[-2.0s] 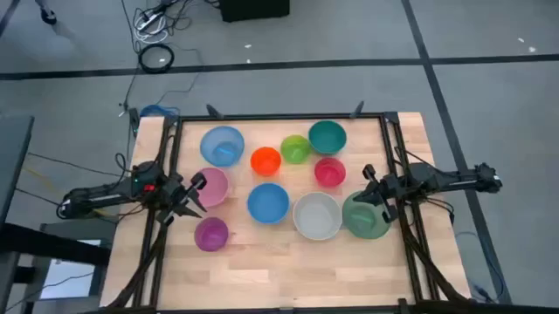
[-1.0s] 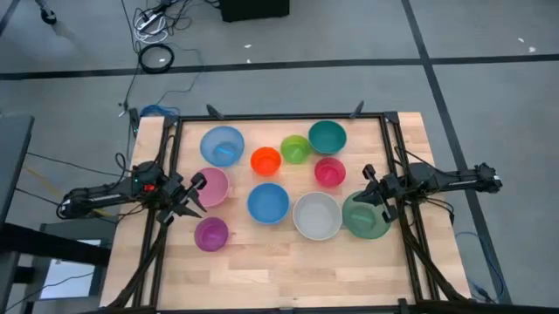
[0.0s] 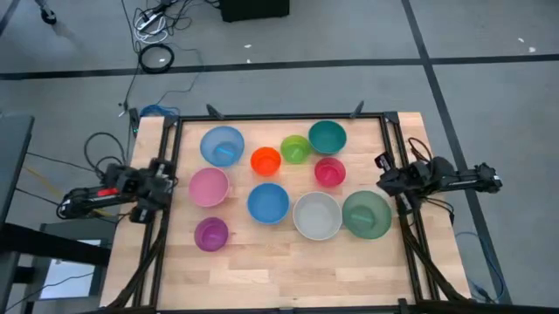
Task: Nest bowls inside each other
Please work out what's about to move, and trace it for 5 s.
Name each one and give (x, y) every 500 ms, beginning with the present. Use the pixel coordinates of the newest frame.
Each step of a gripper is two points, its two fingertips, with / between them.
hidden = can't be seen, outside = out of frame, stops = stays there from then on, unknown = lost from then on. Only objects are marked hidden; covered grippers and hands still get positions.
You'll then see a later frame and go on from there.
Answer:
robot's left gripper: (161, 202)/(158, 209) (153, 197)/(149, 205) (154, 190)/(150, 198) (186, 161)/(184, 168) (215, 152)/(217, 157) (223, 156)/(225, 162) (225, 157)/(227, 163) (231, 157)/(232, 163) (234, 151)/(236, 158) (231, 154)/(235, 161) (230, 157)/(235, 165)
robot's right gripper: (377, 184)/(377, 184) (380, 184)/(380, 184) (383, 189)/(382, 189) (373, 161)/(372, 159) (348, 158)/(349, 157) (362, 169)/(363, 168) (372, 176)/(375, 173) (372, 178)/(376, 174) stops

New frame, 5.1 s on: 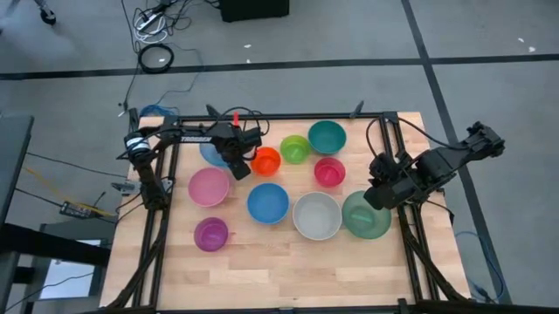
translucent light blue bowl: (221, 147) (257, 131) (297, 137) (343, 172) (358, 192) (357, 194) (363, 201) (370, 209) stops
robot's left gripper: (231, 158)/(235, 165) (246, 157)/(246, 158) (308, 168)/(308, 169) (345, 201)/(345, 201) (356, 217)/(356, 218) (357, 216)/(357, 217) (357, 216)/(357, 220) (358, 213)/(357, 217) (328, 187)/(328, 192) (274, 150)/(274, 156) (230, 139)/(233, 144)
robot's right gripper: (370, 181)/(373, 176) (365, 164)/(368, 159) (369, 161)/(372, 155) (388, 189)/(390, 181) (390, 196)/(392, 188) (390, 196)/(392, 188) (390, 196)/(392, 188) (388, 196)/(390, 188) (379, 188)/(381, 181) (356, 170)/(358, 166) (325, 195)/(329, 188)

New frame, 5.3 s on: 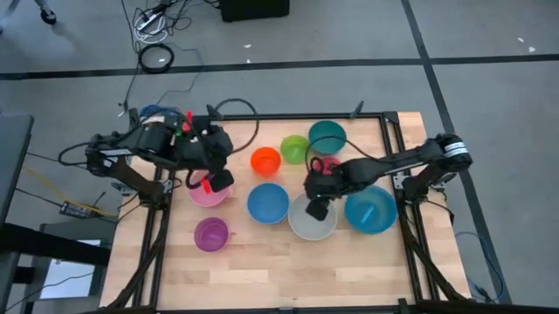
light gray bowl: (312, 216) (312, 216) (311, 216) (323, 214) (342, 212) (362, 210) (370, 209) stops
solid blue bowl: (268, 203) (268, 203) (268, 203) (263, 202) (257, 199) (251, 196) stops
robot's left gripper: (227, 149)/(230, 154) (227, 152)/(229, 157) (228, 152)/(230, 157) (228, 152)/(230, 157) (228, 154)/(230, 159) (230, 162)/(232, 166) (231, 167)/(233, 171) (231, 167)/(233, 171) (227, 201)/(226, 205) (237, 210)/(236, 214) (242, 208)/(240, 214)
robot's right gripper: (313, 199)/(317, 191) (310, 197)/(313, 189) (307, 198)/(310, 190) (307, 194)/(307, 194) (338, 184)/(338, 184) (376, 186)/(376, 186) (383, 197)/(387, 191) (383, 196)/(391, 188) (357, 182)/(363, 173) stops

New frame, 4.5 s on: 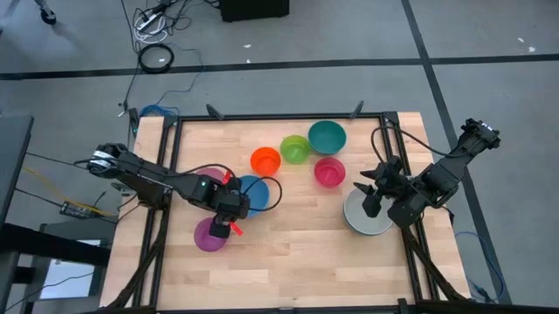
solid blue bowl: (248, 195) (248, 195) (248, 195) (253, 195) (294, 178) (333, 183) (352, 192) (364, 201) (369, 208) stops
robot's left gripper: (237, 210)/(236, 214) (242, 208)/(240, 214) (242, 211)/(240, 218) (248, 216)/(247, 217) (294, 203)/(294, 204) (329, 206)/(329, 207) (355, 215)/(355, 215) (359, 218)/(357, 223) (344, 191)/(342, 197) (268, 148)/(269, 156) (222, 127)/(224, 134)
robot's right gripper: (354, 183)/(360, 174) (354, 183)/(360, 174) (354, 185)/(360, 175) (355, 185)/(360, 176) (354, 178)/(360, 167) (365, 182)/(371, 169) (371, 179)/(377, 165) (371, 178)/(378, 164) (368, 165)/(376, 153) (345, 126)/(354, 117) (306, 154)/(311, 148)

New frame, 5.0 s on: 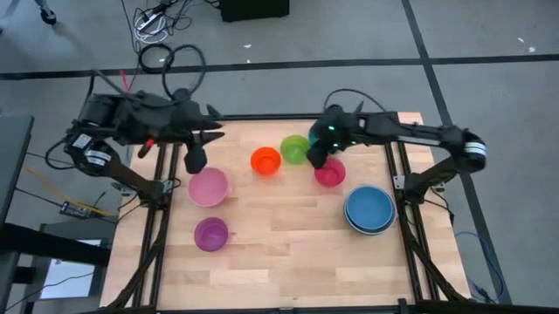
teal bowl: (328, 138) (328, 138) (328, 138) (328, 138) (328, 137) (328, 137) (333, 133) (348, 147) (362, 183) (367, 203) (367, 207)
robot's left gripper: (222, 127)/(224, 134) (227, 140)/(229, 147) (228, 143)/(230, 149) (227, 141)/(229, 148) (227, 141)/(229, 148) (228, 141)/(230, 148) (227, 141)/(230, 148) (224, 142)/(226, 148) (221, 151)/(222, 158) stops
robot's right gripper: (306, 154)/(311, 148) (302, 162)/(307, 157) (319, 151)/(325, 145) (318, 151)/(323, 145) (316, 153)/(321, 147) (315, 150)/(320, 145) (317, 146)/(318, 146) (338, 153)/(338, 153) (362, 206)/(362, 206) (362, 222)/(365, 216) (360, 215)/(364, 208)

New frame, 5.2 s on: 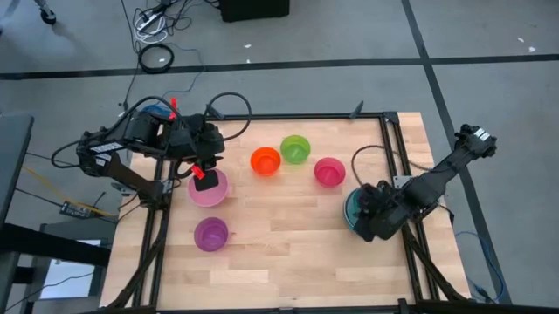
robot's left gripper: (221, 151)/(222, 158) (221, 151)/(222, 158) (221, 151)/(222, 157) (220, 158)/(221, 165) (216, 157)/(218, 164) (208, 198)/(208, 204) (216, 198)/(218, 203) (214, 198)/(217, 204) (212, 201)/(218, 206) (211, 202)/(216, 207) (226, 201)/(226, 201)
robot's right gripper: (354, 215)/(358, 207) (361, 219)/(365, 212) (350, 209)/(354, 202) (354, 207)/(357, 201) (355, 210)/(359, 206) (359, 194)/(362, 189) (359, 192)/(362, 187) stops

